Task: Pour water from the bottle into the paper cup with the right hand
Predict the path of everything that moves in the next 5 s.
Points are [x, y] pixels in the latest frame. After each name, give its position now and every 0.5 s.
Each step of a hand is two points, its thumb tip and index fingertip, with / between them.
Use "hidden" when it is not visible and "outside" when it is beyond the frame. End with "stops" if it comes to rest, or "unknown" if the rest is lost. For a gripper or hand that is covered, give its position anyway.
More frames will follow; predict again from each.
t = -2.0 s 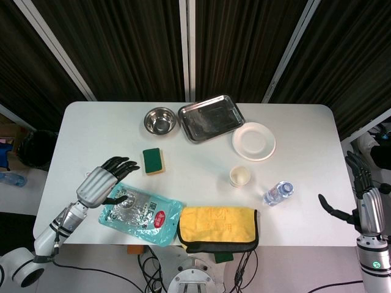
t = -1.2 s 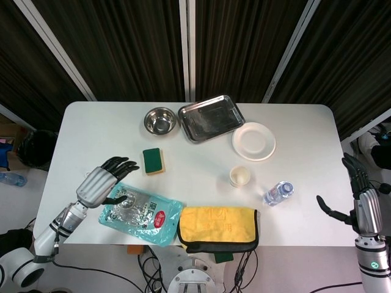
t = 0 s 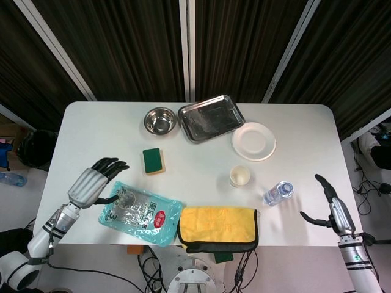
clear plastic water bottle: [278, 193] [278, 193] [278, 193] [278, 193] [278, 193] [278, 193] [279, 193] [282, 191] [292, 182] [299, 168] [288, 163]
right robot hand: [301, 212]/[315, 175] [289, 209]/[301, 173] [280, 207]/[290, 171] [275, 206]/[284, 171] [272, 204]/[280, 171] [272, 201]/[274, 177] [273, 199]/[272, 182] [277, 197]/[275, 183] [285, 188]/[285, 174] [290, 175]/[290, 160] [281, 172]/[279, 154]

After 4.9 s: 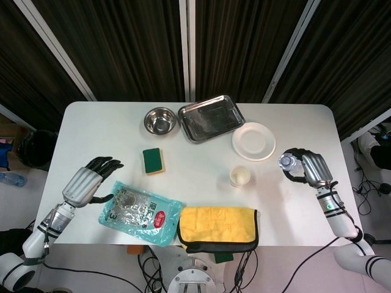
clear plastic water bottle: [292, 163] [277, 164] [269, 164] [266, 163] [264, 160] [268, 157] [268, 155] [266, 154] stops
left robot hand: [113, 195]/[123, 165] [111, 194]/[121, 164] [109, 193]/[118, 163] [108, 193]/[117, 162] [107, 192]/[115, 162] stops
right robot hand: [284, 171]/[283, 153] [272, 174]/[268, 156] [267, 172]/[260, 155] [265, 172]/[257, 156] [263, 170]/[252, 155] [266, 168]/[254, 154] [265, 167]/[253, 152] [263, 166]/[251, 151] stops

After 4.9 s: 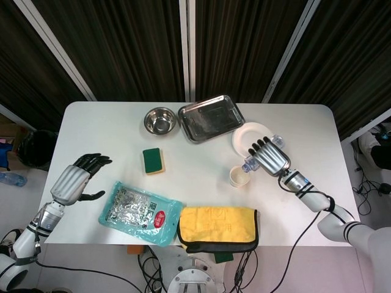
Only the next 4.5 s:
clear plastic water bottle: [264, 153] [264, 154] [266, 148] [275, 155] [278, 164] [274, 166] [270, 168] stops
left robot hand: [104, 192]/[112, 161] [104, 192]/[112, 161] [105, 192]/[113, 162] [107, 194]/[115, 163] [108, 194]/[117, 164] [108, 194]/[116, 163] [107, 193]/[115, 162] [107, 193]/[116, 162] [105, 193]/[114, 162] [84, 188]/[87, 157]
right robot hand: [261, 165]/[249, 151] [263, 165]/[250, 150] [261, 158]/[258, 141] [269, 161]/[272, 146] [272, 167]/[275, 153] [269, 170]/[269, 156] [265, 172]/[265, 159] [268, 179]/[270, 153] [283, 186]/[288, 150] [330, 199]/[340, 159]

